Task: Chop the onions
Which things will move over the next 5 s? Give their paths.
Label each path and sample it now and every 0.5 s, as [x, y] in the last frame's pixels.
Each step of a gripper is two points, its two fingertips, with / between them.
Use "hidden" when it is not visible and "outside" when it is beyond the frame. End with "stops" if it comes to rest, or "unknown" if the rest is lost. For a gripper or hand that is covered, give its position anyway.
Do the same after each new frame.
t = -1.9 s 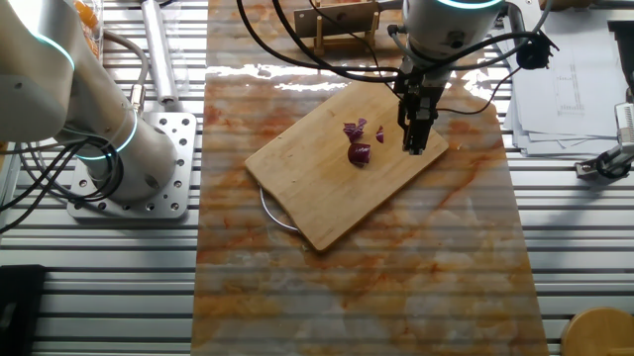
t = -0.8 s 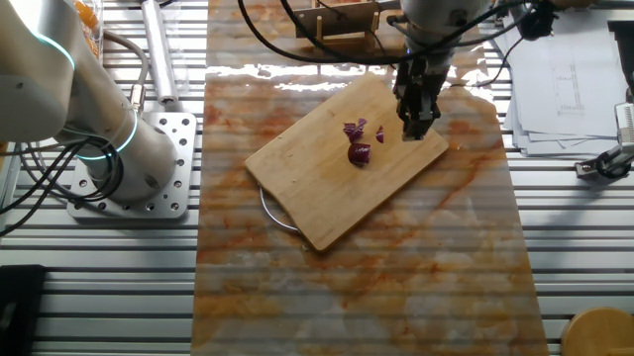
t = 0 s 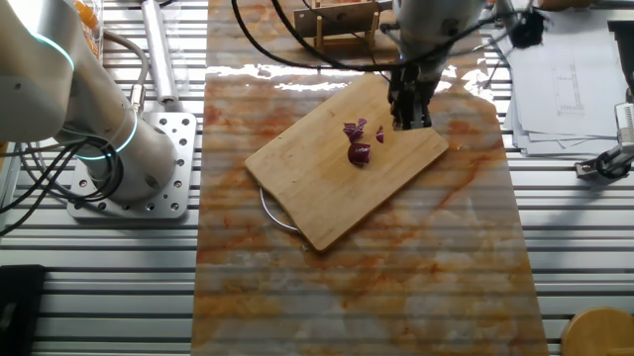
steel cleaver: [355, 16] [355, 16] [355, 16] [355, 16] [355, 16] [355, 16] [355, 16] [357, 17] [366, 22] [375, 27] [386, 34]
wooden peg rack: [345, 26] [345, 26] [345, 26] [345, 26] [345, 26] [345, 26] [345, 26] [347, 26] [356, 27] [365, 29] [376, 31]
gripper: [398, 133]/[398, 133] [396, 105]/[396, 105] [397, 102]/[397, 102] [396, 103]/[396, 103] [395, 103]/[395, 103] [388, 62]/[388, 62] [378, 26]/[378, 26] [377, 25]/[377, 25] [377, 26]/[377, 26] [373, 11]/[373, 11] [372, 3]/[372, 3]

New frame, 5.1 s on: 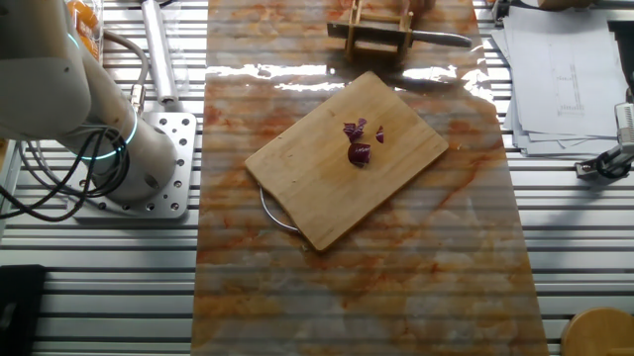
gripper: [372, 5]/[372, 5] [386, 28]/[386, 28] [388, 37]/[388, 37] [382, 35]/[382, 45] [378, 39]/[378, 55] [373, 41]/[373, 57] [373, 40]/[374, 57] [373, 44]/[373, 53] [369, 49]/[369, 65] stops

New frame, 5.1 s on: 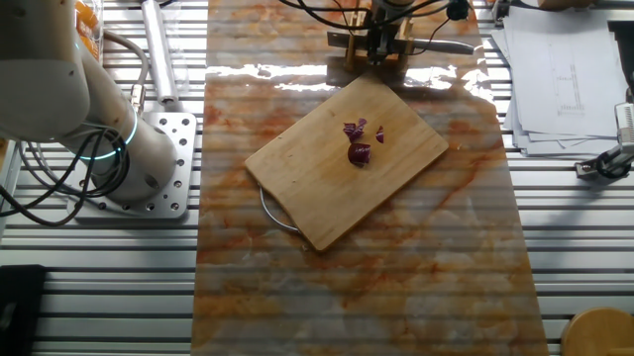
steel cleaver: [391, 44] [391, 44] [391, 45] [391, 45] [391, 45] [389, 45] [389, 45] [389, 45] [390, 43] [392, 35] [398, 20]
gripper: [370, 54]/[370, 70] [370, 58]/[370, 67] [369, 59]/[369, 68] [368, 60]/[369, 68] [369, 61]/[369, 68] [368, 63]/[368, 66] [368, 63]/[368, 66] [368, 63]/[368, 66] [368, 63]/[368, 66] [381, 38]/[381, 39] outside/[402, 0]

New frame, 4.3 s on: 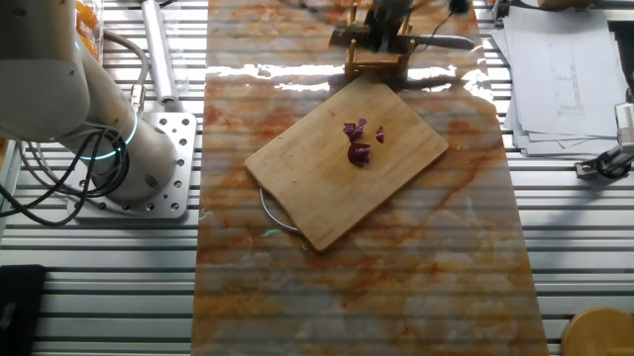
steel cleaver: [390, 41] [396, 26] [401, 12] [405, 0] [405, 1] [410, 0] [410, 0] [408, 1] [410, 2] [412, 2] [401, 20]
gripper: [374, 53]/[374, 54] [396, 11]/[396, 11] [399, 0]/[400, 1] [392, 10]/[393, 10] [393, 11]/[393, 12] [405, 5]/[406, 6] [400, 10]/[400, 10] [398, 13]/[399, 14] [400, 12]/[400, 13] [400, 12]/[400, 13] [391, 39]/[391, 40]

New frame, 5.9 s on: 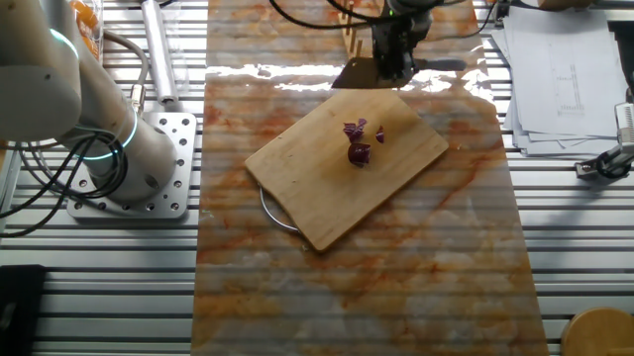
steel cleaver: [386, 71] [387, 68] [389, 67] [391, 68] [385, 82] [371, 109] [366, 122] [362, 133] stops
gripper: [379, 88]/[380, 89] [382, 81]/[383, 82] [381, 81]/[381, 82] [381, 81]/[381, 82] [371, 103]/[372, 104] [357, 128]/[357, 129] [351, 141]/[351, 142] stops

